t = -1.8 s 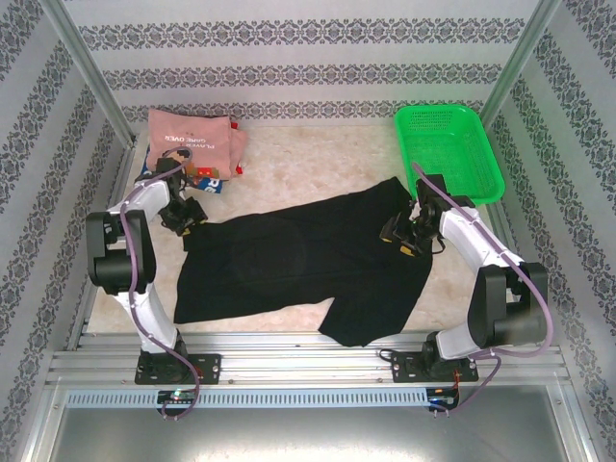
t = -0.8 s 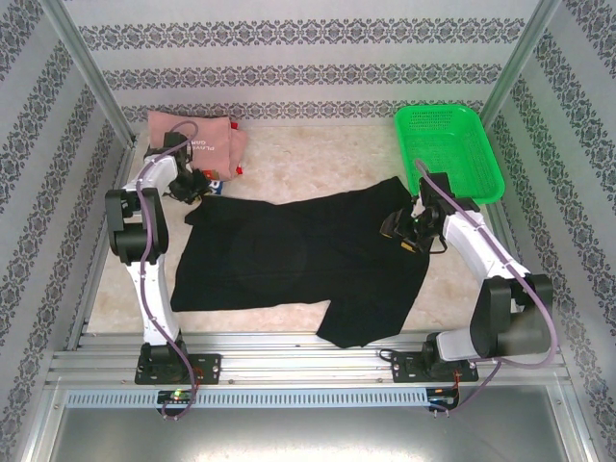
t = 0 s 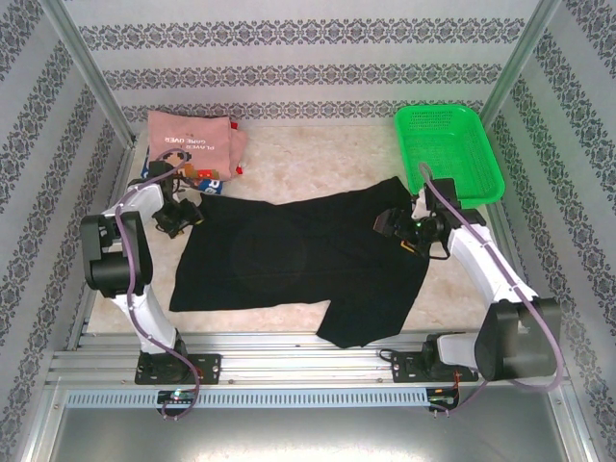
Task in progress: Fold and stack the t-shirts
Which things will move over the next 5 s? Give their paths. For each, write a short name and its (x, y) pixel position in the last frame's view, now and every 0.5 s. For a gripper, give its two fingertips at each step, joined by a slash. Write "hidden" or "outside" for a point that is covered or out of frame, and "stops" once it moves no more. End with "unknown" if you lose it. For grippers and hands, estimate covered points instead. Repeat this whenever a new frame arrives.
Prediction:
robot's left gripper: (183, 231)/(197, 222) (191, 218)/(196, 214) (194, 206)/(196, 204) (200, 236)/(202, 234) (195, 225)/(209, 214) (195, 261)/(209, 247) (196, 250)/(206, 238) (197, 244)/(201, 239) (196, 231)/(196, 231) (193, 210)/(193, 210) (194, 200)/(194, 200)
robot's right gripper: (379, 229)/(401, 243) (379, 230)/(401, 244) (377, 228)/(403, 244) (376, 228)/(401, 244) (373, 229)/(399, 245) (372, 230)/(398, 246) (372, 231)/(398, 246) (373, 231)/(399, 246) (375, 235)/(400, 251) (385, 252)/(403, 264) (388, 262)/(402, 272)

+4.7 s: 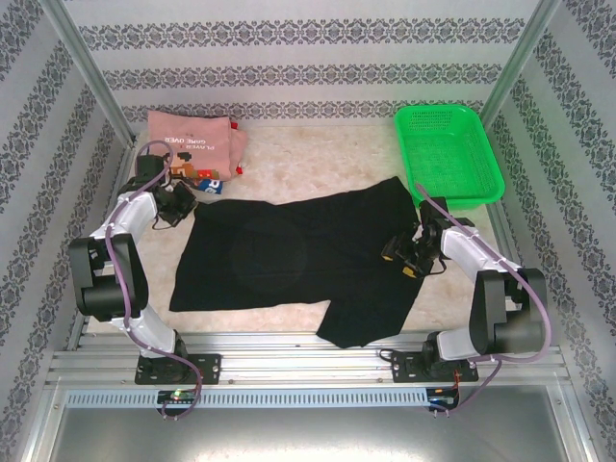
black t-shirt: (309, 253) (309, 253) (308, 252) (306, 249) (306, 243) (306, 238) (307, 242) (308, 252) stops
robot's left gripper: (193, 206)/(194, 206) (195, 199)/(195, 199) (194, 185)/(194, 185) (191, 167)/(191, 166) (192, 165)/(193, 165) (181, 155)/(181, 155) (184, 175)/(184, 175) (184, 209)/(184, 209) (188, 226)/(188, 226) (189, 234)/(189, 234) (175, 217)/(189, 202)
robot's right gripper: (387, 257)/(403, 270) (391, 260)/(401, 267) (400, 238)/(401, 238) (413, 190)/(414, 191) (422, 156)/(423, 156) (419, 156)/(419, 157) (417, 163)/(417, 163) (418, 200)/(418, 200) (419, 218)/(419, 218) (417, 230)/(418, 231) (416, 217)/(430, 231)

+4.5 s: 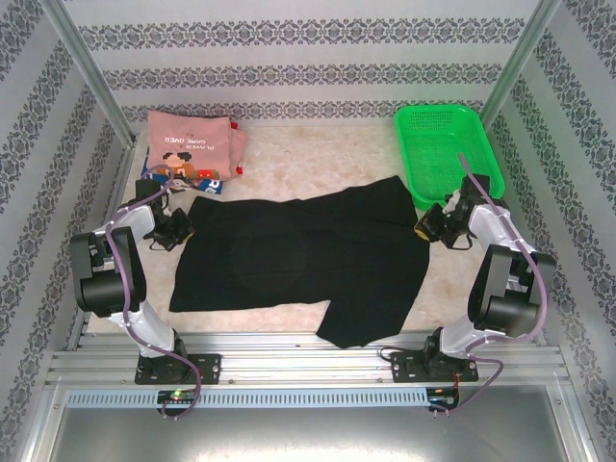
black t-shirt: (308, 253) (308, 253) (308, 253) (308, 253) (308, 253) (304, 254) (299, 255) stops
robot's left gripper: (189, 234)/(189, 234) (176, 219)/(189, 204) (187, 199)/(199, 189) (199, 199)/(209, 193) (196, 198)/(196, 198) (177, 202)/(177, 202) (177, 205)/(177, 205) (168, 214)/(168, 214) (151, 192)/(167, 181) (208, 186)/(238, 181) (218, 186)/(254, 190)
robot's right gripper: (417, 230)/(418, 231) (416, 218)/(429, 232) (385, 187)/(403, 197) (381, 190)/(399, 199) (381, 182)/(399, 190) (370, 179)/(387, 184) (370, 178)/(387, 180) (366, 213)/(380, 214) (342, 226)/(359, 226) (338, 244)/(353, 238) (350, 239)/(354, 238)

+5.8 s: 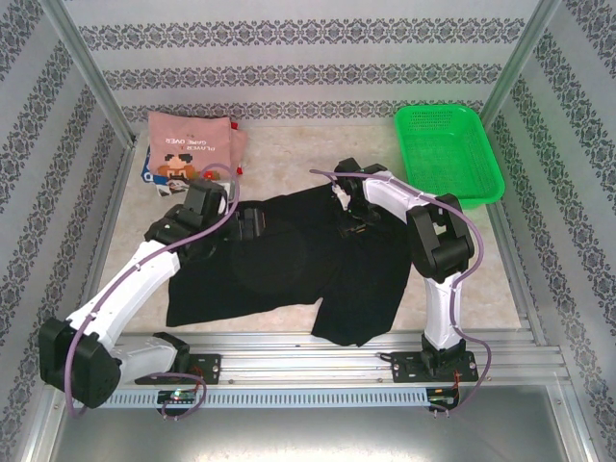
robot's left gripper: (224, 221)/(258, 220) (214, 252)/(246, 245) (190, 262)/(220, 248) (188, 238)/(219, 228) (204, 187)/(239, 182) (227, 178)/(262, 179) (225, 179)/(261, 181) (224, 178)/(261, 180) (220, 177)/(257, 179) stops
robot's right gripper: (347, 234)/(357, 231) (352, 232)/(356, 230) (354, 221)/(357, 220) (353, 216)/(357, 215) (349, 201)/(354, 200) (353, 192)/(369, 189) (349, 218)/(363, 221) (343, 228)/(359, 227) (344, 230)/(360, 223) (349, 217)/(353, 214) (348, 195)/(349, 194)

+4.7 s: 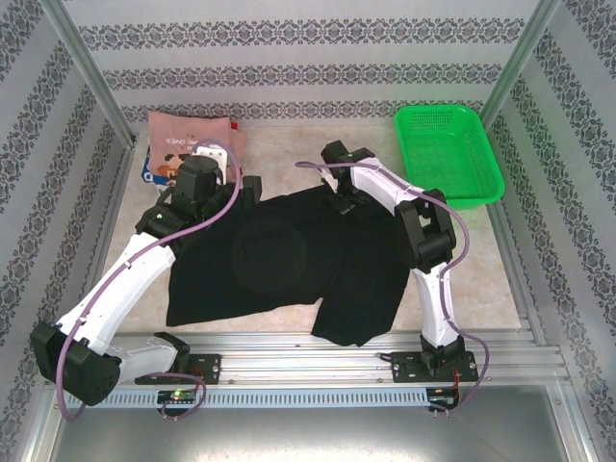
robot's left gripper: (216, 177)/(254, 180) (220, 181)/(257, 185) (224, 188)/(260, 192) (225, 188)/(261, 192) (225, 187)/(261, 192) (222, 185)/(259, 190) (220, 184)/(257, 189) (219, 186)/(256, 191) (218, 187)/(255, 192) (219, 191)/(256, 196) (220, 194)/(256, 199)
robot's right gripper: (349, 209)/(350, 208) (346, 191)/(349, 189) (344, 179)/(353, 174) (361, 168)/(374, 171) (346, 181)/(355, 189) (343, 188)/(352, 195) (342, 183)/(346, 186) (344, 184)/(344, 185) (343, 185)/(344, 185) (331, 215)/(332, 215) (335, 224)/(335, 225)

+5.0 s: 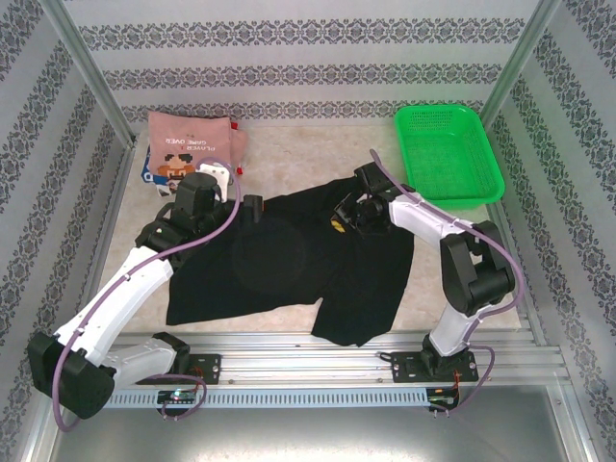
black t-shirt: (297, 254) (297, 254) (297, 254) (297, 254) (297, 254) (298, 253) (304, 253) (304, 253) (304, 247) (303, 240) (303, 236)
robot's left gripper: (220, 194)/(256, 199) (226, 202)/(260, 207) (228, 204)/(263, 208) (236, 200)/(270, 204) (232, 185)/(266, 189) (227, 186)/(262, 189) (217, 217)/(252, 213) (191, 289)/(221, 269) (190, 292)/(215, 270) (191, 259)/(213, 237) (190, 255)/(212, 230)
robot's right gripper: (335, 224)/(335, 225) (339, 235)/(339, 235) (348, 239)/(358, 247) (382, 239)/(391, 244) (380, 234)/(388, 238) (384, 231)/(385, 231) (387, 224)/(402, 232) (383, 300)/(401, 307) (372, 287)/(388, 293) (360, 250)/(377, 257) (372, 271)/(393, 280)

